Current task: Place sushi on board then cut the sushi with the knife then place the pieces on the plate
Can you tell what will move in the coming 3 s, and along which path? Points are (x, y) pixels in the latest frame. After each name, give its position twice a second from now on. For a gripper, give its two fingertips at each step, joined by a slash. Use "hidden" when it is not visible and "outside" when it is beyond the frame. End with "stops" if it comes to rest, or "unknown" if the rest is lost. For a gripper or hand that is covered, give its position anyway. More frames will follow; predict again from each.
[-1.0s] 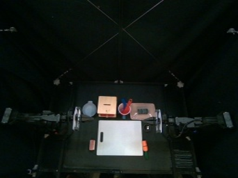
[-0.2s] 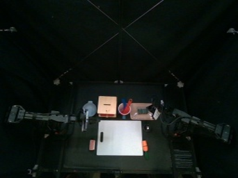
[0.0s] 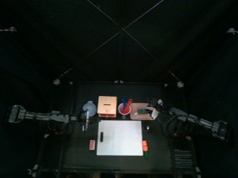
dark green sushi roll: (143, 111) (143, 111) (143, 111) (143, 111) (143, 111) (142, 111) (139, 116)
right gripper: (146, 109)/(145, 110) (144, 109)/(142, 114) (143, 109)/(142, 115) (142, 109)/(142, 114) (142, 109)/(142, 114) (142, 109)/(141, 113) (139, 114)/(137, 118)

